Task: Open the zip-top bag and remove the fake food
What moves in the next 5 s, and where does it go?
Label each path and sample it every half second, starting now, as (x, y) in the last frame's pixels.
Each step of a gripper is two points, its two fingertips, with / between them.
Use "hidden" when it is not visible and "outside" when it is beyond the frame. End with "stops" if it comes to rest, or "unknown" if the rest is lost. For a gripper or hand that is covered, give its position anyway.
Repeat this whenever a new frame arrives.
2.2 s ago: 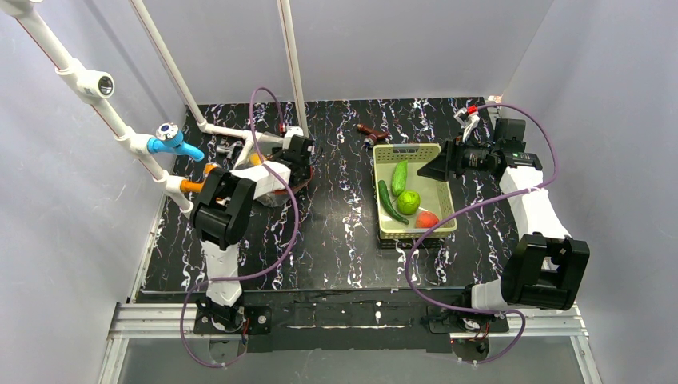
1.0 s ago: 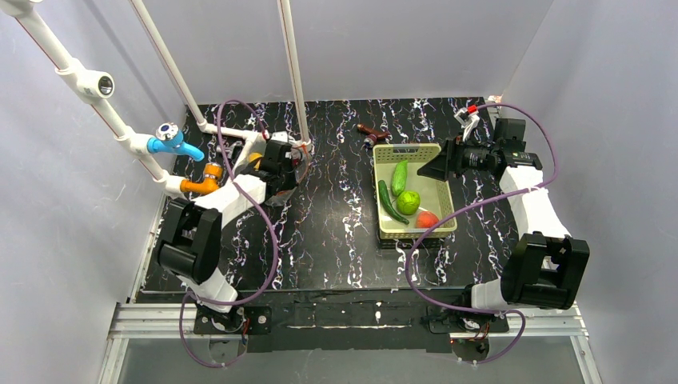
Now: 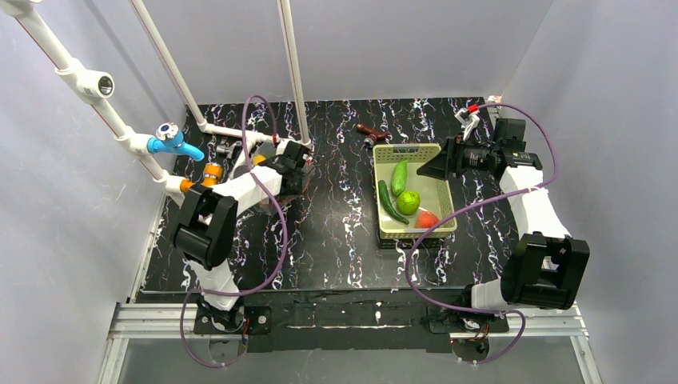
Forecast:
clear zip-top bag with orange seal: (279, 175) (275, 178) (276, 175) (276, 173) (275, 168) (271, 162) (266, 162) (263, 164) (273, 181) (282, 195) (283, 195)
robot's left gripper: (276, 188)/(291, 189) (277, 188)/(285, 188) (289, 184)/(302, 184) (282, 173)/(299, 170) (278, 162)/(296, 158) (273, 154)/(291, 148) (270, 153)/(288, 146) (274, 155)/(284, 152) (279, 165)/(289, 162) (287, 194)/(297, 195) (293, 183)/(302, 188)

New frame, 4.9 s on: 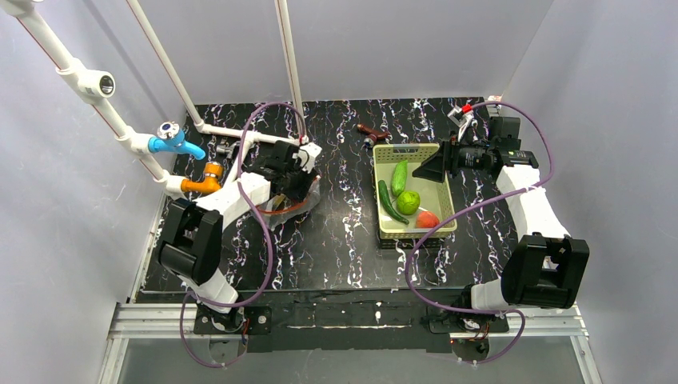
dark red plum: hidden hidden hidden (364, 198) (388, 210) (395, 223) stops
robot's left gripper: (298, 186)/(307, 192) (299, 182)/(306, 191) (314, 176)/(322, 182) (370, 194)/(378, 198) (392, 193)/(401, 195) (387, 191)/(405, 196) (343, 169)/(369, 182) (294, 184)/(324, 192) (277, 187)/(303, 191) (294, 192)/(297, 192) (280, 210)/(288, 211)

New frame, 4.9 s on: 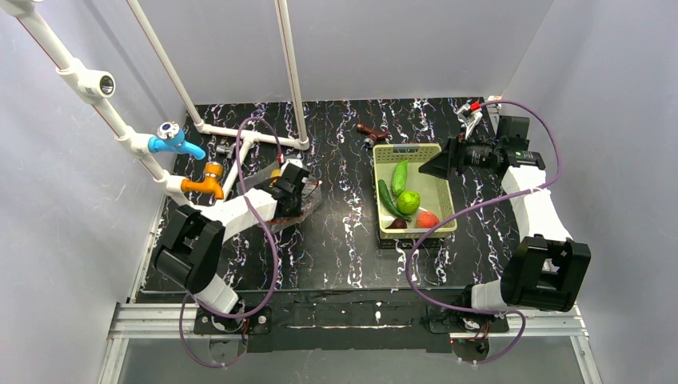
purple eggplant: (253, 188) (252, 186) hidden hidden hidden hidden hidden hidden hidden hidden (264, 200)
robot's left gripper: (291, 209)/(294, 209) (268, 202)/(286, 203) (268, 179)/(285, 181) (280, 178)/(297, 188) (263, 173)/(277, 183) (273, 177)/(273, 177) (273, 171)/(273, 171) (271, 185)/(278, 188) (282, 195)/(292, 199) (309, 224)/(316, 228) (296, 219)/(310, 225)

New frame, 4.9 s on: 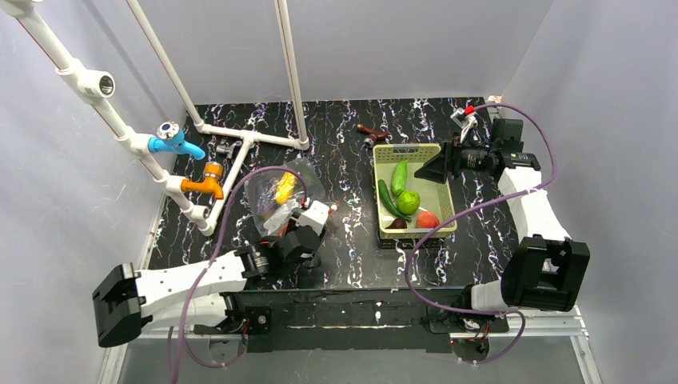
clear zip-top bag with orange seal: (286, 197) (286, 196) (283, 189) (281, 176) (280, 163) (279, 157) (278, 161) (280, 168) (283, 180) (285, 189) (284, 191)
yellow-orange papaya: (285, 188) (284, 187) hidden hidden hidden hidden hidden hidden (287, 190) (294, 208) (298, 213)
robot's left gripper: (307, 229)/(316, 234) (290, 214)/(299, 216) (282, 200)/(290, 200) (278, 191)/(292, 192) (275, 173)/(295, 176) (272, 165)/(290, 166) (271, 163)/(292, 164) (278, 170)/(288, 169) (280, 191)/(291, 191) (288, 215)/(298, 214) (295, 222)/(305, 220)

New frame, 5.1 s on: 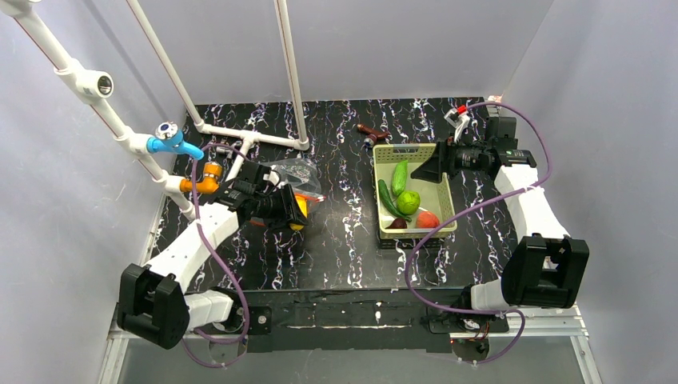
clear zip-top bag with orange seal: (284, 191) (284, 193) (284, 194) (284, 194) (284, 194) (284, 194) (284, 194) (284, 194) (284, 193) (282, 187) (279, 178)
yellow-orange papaya: (299, 213) (305, 223) (322, 223) (382, 200) (401, 190) (394, 192) stops
robot's left gripper: (299, 226)/(308, 223) (301, 238)/(310, 236) (317, 242)/(323, 243) (378, 213)/(386, 217) (392, 201)/(406, 205) (378, 194)/(403, 205) (331, 186)/(360, 198) (291, 216)/(318, 220) (279, 219)/(288, 218) (267, 210)/(285, 205) (258, 195)/(281, 189)
robot's right gripper: (411, 173)/(421, 167) (410, 174)/(418, 166) (410, 171)/(417, 164) (419, 166)/(432, 161) stops

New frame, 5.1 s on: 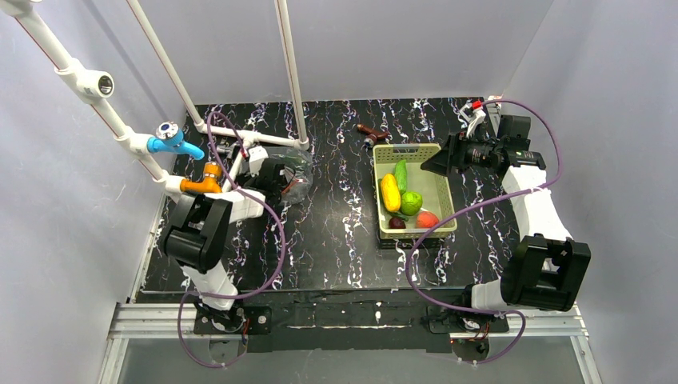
clear zip-top bag with orange seal: (279, 176) (277, 174) (285, 174) (293, 183) (298, 194) (302, 198) (309, 199) (311, 200) (319, 195) (333, 187) (341, 182)
dark green avocado: (297, 167) (295, 164) (304, 167) (313, 175) (319, 186) (324, 192) (331, 197) (334, 201) (341, 198) (353, 192) (360, 189)
purple eggplant: hidden hidden hidden hidden hidden (303, 194) (309, 199) (312, 204) (320, 198) (333, 185) (341, 178)
robot's left gripper: (254, 191)/(277, 184) (266, 183)/(270, 182) (280, 188)/(280, 188) (294, 199)/(294, 199) (296, 235)/(298, 235) (286, 229)/(306, 227) (287, 237)/(307, 235) (287, 239)/(306, 238) (295, 217)/(315, 223) (314, 199)/(332, 210) (325, 194)/(331, 199)

